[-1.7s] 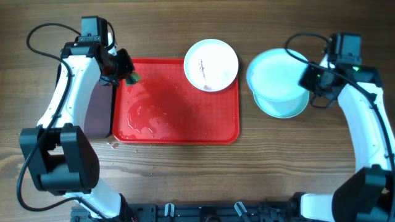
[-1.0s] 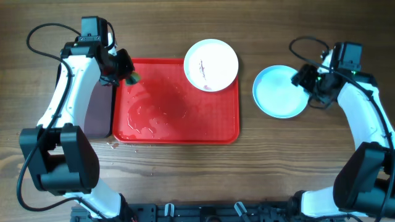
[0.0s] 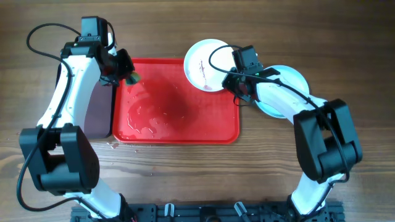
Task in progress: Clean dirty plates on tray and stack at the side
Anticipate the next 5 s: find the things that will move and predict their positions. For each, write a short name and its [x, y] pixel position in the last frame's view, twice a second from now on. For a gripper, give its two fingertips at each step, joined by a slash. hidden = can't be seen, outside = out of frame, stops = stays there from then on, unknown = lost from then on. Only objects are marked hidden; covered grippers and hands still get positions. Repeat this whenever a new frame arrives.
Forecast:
white plate: [211, 65] [180, 96] [169, 109] [168, 107] [168, 99] [168, 97] [167, 97] [171, 94] [169, 94] [166, 97] [165, 97]
green and yellow sponge: [131, 78] [131, 78] [131, 78] [131, 78] [131, 78] [131, 78] [131, 78] [131, 78] [132, 79] [142, 89] [153, 95]
robot's left gripper: [128, 73]/[128, 73] [128, 73]/[128, 73] [128, 72]/[128, 72] [128, 72]/[128, 72] [128, 72]/[128, 72] [128, 72]/[128, 72] [128, 72]/[128, 72] [128, 73]/[128, 73] [129, 74]/[129, 74] [142, 87]/[142, 87] [151, 96]/[151, 96]
robot's right gripper: [228, 83]/[234, 88] [209, 102]/[209, 102] [187, 92]/[198, 92] [191, 95]/[196, 95] [195, 103]/[196, 103] [184, 91]/[198, 91] [194, 91]/[195, 91] [197, 97]/[200, 98] [197, 95]/[197, 95] [193, 95]/[194, 95] [192, 95]/[192, 95]

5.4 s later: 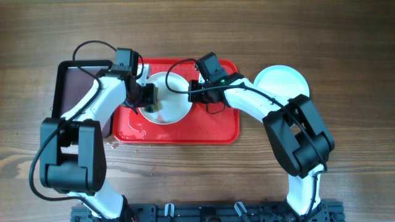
green and yellow sponge: [151, 102] [164, 102] [164, 90] [167, 87] [169, 84] [170, 83] [164, 88] [162, 102] [169, 108] [169, 89] [153, 92]
robot's left gripper: [150, 101]/[150, 101] [163, 103]/[163, 103] [163, 91]/[163, 91] [143, 82]/[143, 82] [161, 84]/[161, 84] [166, 77]/[166, 77] [155, 87]/[155, 87] [155, 102]/[155, 102] [171, 119]/[171, 119] [167, 91]/[167, 91] [146, 96]/[146, 96]

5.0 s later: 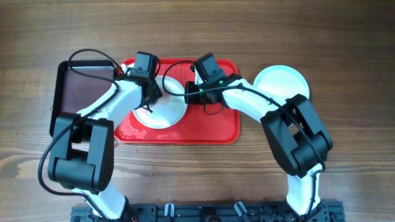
white plate: [160, 102] [164, 109] [163, 104] [162, 100] [162, 99] [160, 100] [159, 102] [182, 94] [194, 86] [206, 75] [208, 68]
green and yellow sponge: [152, 93] [154, 107] [163, 96] [171, 84] [147, 80] [144, 71] [142, 72] [146, 72] [153, 73] stops
robot's left gripper: [145, 97]/[145, 97] [156, 112]/[156, 112] [180, 110]/[181, 110] [167, 85]/[167, 85] [139, 79]/[139, 79] [140, 65]/[140, 65] [138, 66]/[138, 66] [142, 66]/[142, 66] [151, 67]/[152, 67] stops
robot's right gripper: [187, 97]/[188, 97] [188, 97]/[189, 97] [189, 96]/[189, 96] [189, 96]/[189, 96] [189, 96]/[189, 96] [186, 98]/[187, 98] [185, 101]/[185, 101] [211, 92]/[212, 92] [225, 85]/[225, 85] [227, 74]/[227, 74] [221, 65]/[221, 65]

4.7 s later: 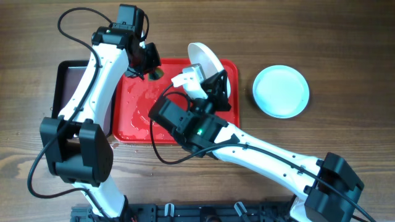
white plate: [209, 70] [208, 67] [198, 92] [225, 97] [278, 89] [281, 91] stops
green and yellow sponge: [155, 73] [155, 73] [155, 73] [155, 73] [155, 73] [131, 81] [99, 98] [92, 103] [88, 107] stops
robot's left gripper: [152, 68]/[152, 68] [152, 68]/[152, 68] [152, 68]/[152, 68] [152, 68]/[152, 68] [152, 68]/[152, 68] [126, 77]/[126, 77] [95, 95]/[95, 95] [81, 112]/[100, 96] [63, 87]/[89, 65] [67, 78]/[97, 56] [67, 78]/[97, 56]
robot's right gripper: [225, 71]/[225, 71] [221, 65]/[221, 65] [214, 90]/[214, 89] [258, 80]/[258, 80] [306, 100]/[307, 100] [299, 96]/[323, 111] [286, 86]/[310, 100] [284, 92]/[309, 106] [292, 75]/[318, 89] [317, 68]/[353, 78] [322, 86]/[359, 97]

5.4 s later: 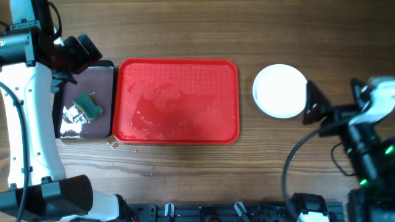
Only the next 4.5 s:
robot's left gripper: [67, 78]/[97, 56] [67, 78]/[97, 56] [67, 78]/[97, 56] [67, 78]/[97, 56] [61, 65]/[94, 45] [73, 88]/[105, 73] [88, 114]/[116, 105] [91, 119]/[120, 111] [95, 121]/[123, 114] [95, 121]/[124, 114]
robot's right gripper: [307, 83]/[349, 79] [272, 113]/[307, 103] [268, 118]/[300, 110] stops

